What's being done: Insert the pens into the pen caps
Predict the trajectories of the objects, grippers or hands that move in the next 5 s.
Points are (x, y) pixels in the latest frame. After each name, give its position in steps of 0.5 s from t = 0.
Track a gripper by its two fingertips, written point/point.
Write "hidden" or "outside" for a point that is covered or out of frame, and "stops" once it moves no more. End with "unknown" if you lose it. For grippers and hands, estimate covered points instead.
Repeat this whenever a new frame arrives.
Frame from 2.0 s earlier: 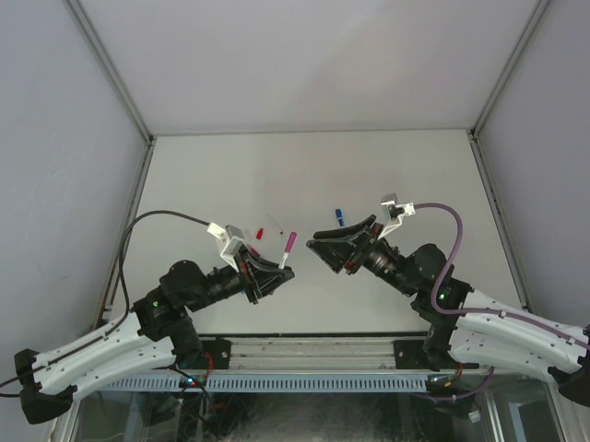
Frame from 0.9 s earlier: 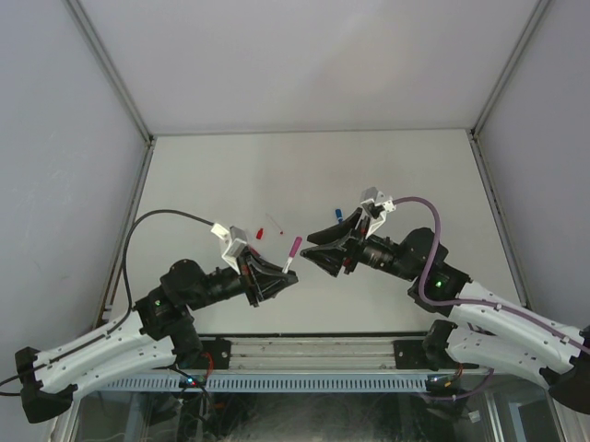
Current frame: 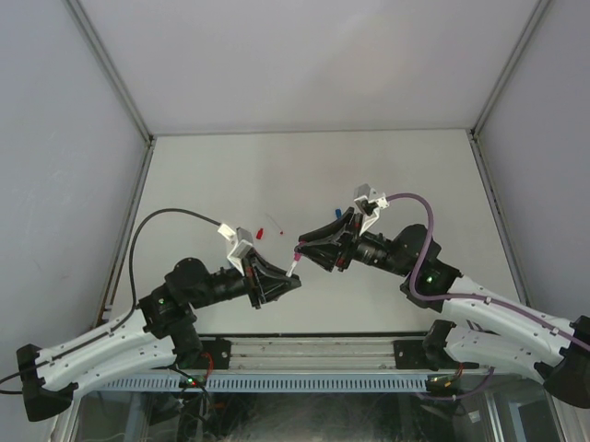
white marker with magenta cap: (290, 271) (289, 271) (283, 271) (279, 273) (280, 279) (282, 286) (281, 276) (279, 262) (277, 252) stops
robot's left gripper: (299, 280)/(300, 282) (298, 279)/(299, 281) (293, 278)/(294, 280) (290, 278)/(290, 280) (289, 287)/(290, 289) (290, 293)/(291, 295) (295, 277)/(295, 279) (290, 259)/(291, 261) stops
robot's right gripper: (297, 245)/(299, 238) (293, 243)/(293, 243) (281, 246)/(282, 246) (275, 248)/(275, 247) (273, 259)/(274, 259) (277, 265)/(278, 265) (284, 245)/(285, 244) (286, 259)/(293, 250) (278, 256)/(283, 248) (273, 256)/(278, 250) (273, 256)/(279, 248)

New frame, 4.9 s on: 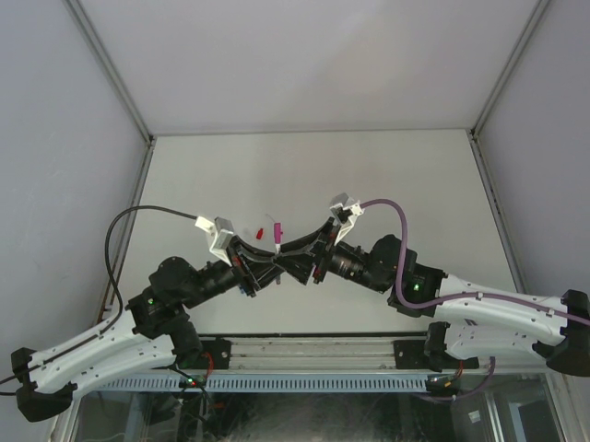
white marker with magenta cap: (277, 252) (277, 252) (278, 252) (282, 249) (295, 236) (309, 226) (313, 234) (321, 233) (324, 236) stops
robot's left gripper: (291, 259)/(292, 261) (291, 259)/(292, 261) (291, 259)/(292, 261) (286, 254)/(292, 264) (259, 238)/(278, 250) (222, 236)/(251, 238) (210, 241)/(242, 246) (207, 242)/(240, 247) (208, 243)/(241, 248) (209, 243)/(241, 248) (199, 242)/(232, 245)
robot's right gripper: (273, 256)/(279, 248) (275, 251)/(281, 244) (274, 250)/(276, 247) (278, 246)/(278, 246) (291, 219)/(291, 219) (306, 223)/(306, 223) (316, 229)/(316, 229) (325, 229)/(325, 229) (328, 232)/(331, 232) (324, 231)/(330, 230) (298, 217)/(319, 211)

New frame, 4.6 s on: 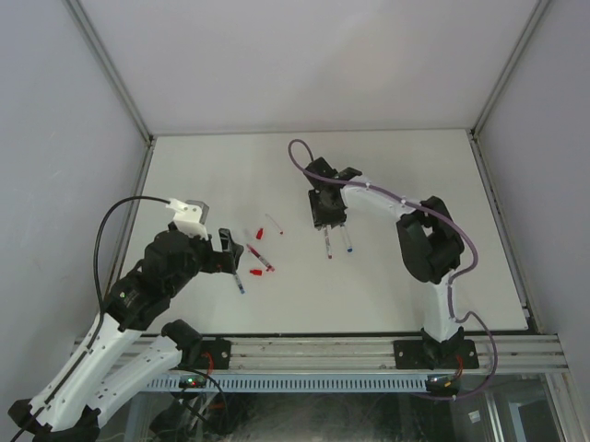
robot's left gripper: (209, 243)/(241, 247) (194, 242)/(227, 245) (178, 243)/(212, 241) stops
robot's right gripper: (321, 226)/(331, 225) (288, 225)/(311, 217) (260, 241)/(285, 230) (259, 246)/(277, 238) (255, 261)/(265, 255) (263, 261)/(269, 257) stops

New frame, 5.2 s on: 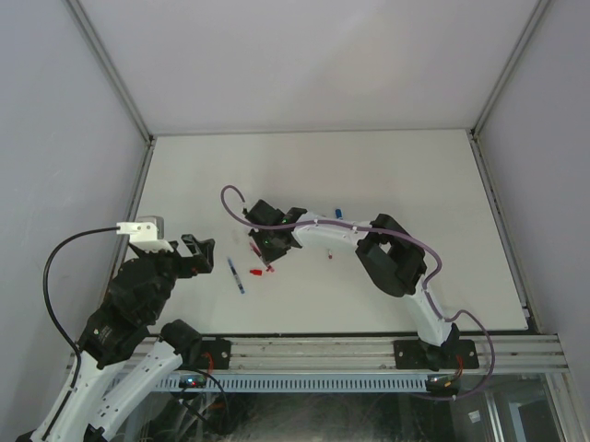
red pen: (262, 257) (264, 256) (266, 255) (270, 255) (275, 255) (282, 257) (278, 252) (260, 245) (253, 246) (249, 240) (249, 237)
robot's left gripper: (178, 243)/(212, 240) (178, 243)/(212, 240) (177, 243)/(211, 240) (177, 243)/(211, 240) (177, 243)/(211, 240) (186, 244)/(219, 240) (199, 245)/(229, 240) (221, 244)/(247, 241) (231, 241)/(250, 238) (241, 240)/(254, 239) (247, 240)/(255, 240)
robot's right gripper: (267, 260)/(269, 259) (269, 262)/(271, 261) (269, 261)/(273, 260) (274, 260)/(276, 259) (280, 265)/(284, 263) (290, 269)/(290, 268) (284, 262)/(285, 262) (265, 259)/(265, 259) (256, 262)/(257, 262) (252, 256)/(252, 255) (253, 249)/(253, 249)

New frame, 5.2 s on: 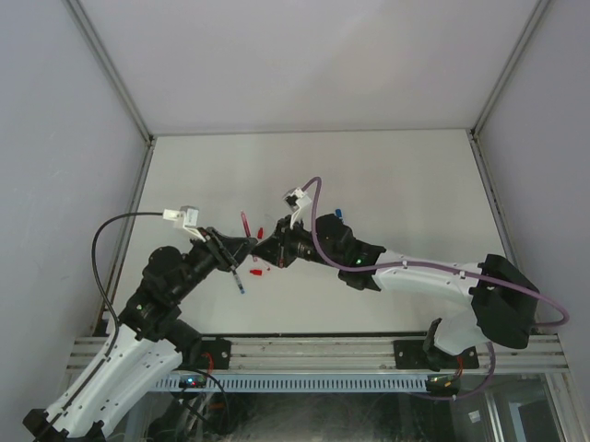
red pen: (249, 237) (245, 241) (227, 241) (194, 241) (180, 248) (169, 249) stops
robot's left gripper: (250, 240)/(255, 240) (253, 240)/(254, 240) (230, 242)/(232, 242) (196, 246)/(198, 246) (183, 250)/(185, 250) (173, 251)/(175, 251) stops
robot's right gripper: (252, 249)/(253, 249) (252, 249)/(252, 249) (255, 255)/(267, 247) (245, 244)/(270, 234) (221, 234)/(242, 225) (216, 229)/(228, 225) (223, 232)/(235, 227) (226, 235)/(238, 230) (231, 237)/(238, 235) (236, 238)/(238, 237) (247, 234)/(249, 233)

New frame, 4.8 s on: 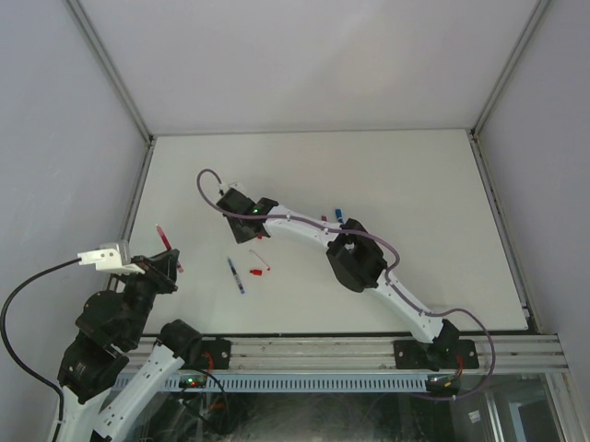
red pen: (170, 249) (170, 249) (171, 249) (172, 248) (172, 248) (173, 247) (174, 247) (185, 245) (209, 243) (250, 252) (265, 251)
clear pen cap: hidden hidden hidden hidden (307, 282) (312, 291) (312, 292) (312, 292) (317, 292) hidden (305, 227)
red pen cap: (260, 233) (268, 232) hidden hidden (275, 227) stops
robot's left gripper: (173, 251)/(175, 250) (173, 251)/(175, 250) (174, 250)/(176, 250) (175, 250)/(178, 250) (176, 250)/(178, 250) (176, 250)/(178, 250) (176, 250)/(178, 250) (186, 248)/(188, 248) (210, 243)/(212, 243) (255, 256)/(257, 256) (272, 256)/(274, 257)
robot's right gripper: (243, 236)/(245, 235) (257, 232)/(259, 232) (275, 240)/(277, 239) (291, 257)/(292, 256) (309, 285)/(310, 284) (310, 291)/(313, 290) (310, 291)/(314, 290) (311, 291)/(313, 290) (319, 289)/(320, 289) (316, 272)/(318, 271) (307, 239)/(309, 239)

